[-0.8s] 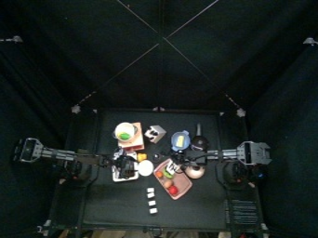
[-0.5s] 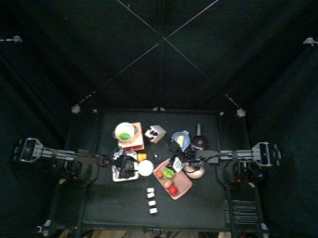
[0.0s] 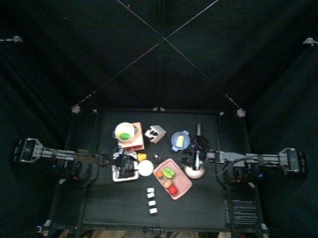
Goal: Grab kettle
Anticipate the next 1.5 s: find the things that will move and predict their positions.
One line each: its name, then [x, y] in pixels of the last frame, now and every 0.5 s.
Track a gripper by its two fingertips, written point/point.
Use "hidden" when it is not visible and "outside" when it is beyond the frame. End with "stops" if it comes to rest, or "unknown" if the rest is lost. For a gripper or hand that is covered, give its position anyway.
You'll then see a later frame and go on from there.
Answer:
right gripper: [181, 159]/[181, 163] [183, 162]/[182, 165] [186, 163]/[186, 166] [189, 164]/[188, 166]

